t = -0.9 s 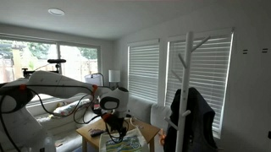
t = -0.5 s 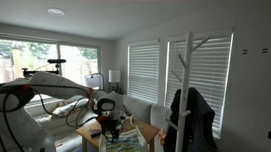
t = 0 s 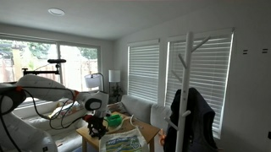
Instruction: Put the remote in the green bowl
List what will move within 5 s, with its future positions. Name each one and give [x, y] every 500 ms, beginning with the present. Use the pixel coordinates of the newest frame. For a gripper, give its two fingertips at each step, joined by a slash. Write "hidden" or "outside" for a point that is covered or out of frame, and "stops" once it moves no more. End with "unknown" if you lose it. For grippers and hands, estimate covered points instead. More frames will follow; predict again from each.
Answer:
black remote control: [99, 133] [99, 133] [99, 133] [99, 133] [99, 133] [100, 134] [100, 134] [101, 132] [101, 129] [101, 125] [105, 120]
gripper: [100, 140]/[91, 135] [99, 135]/[91, 130] [97, 133]/[93, 127] [100, 131]/[99, 124] [100, 136]/[99, 130] [100, 138]/[99, 133] [100, 137]/[99, 131] [100, 137]/[99, 134] [100, 132]/[100, 129] [101, 127]/[100, 124] [107, 112]/[106, 109]

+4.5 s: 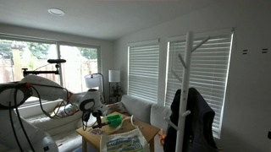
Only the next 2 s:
black remote control: [101, 125] [105, 120] [108, 116] [112, 115] [113, 117]
gripper: [101, 128]/[100, 125] [106, 112]/[106, 109] [112, 114]/[112, 111] [115, 117]/[114, 114] [114, 118]/[114, 114]

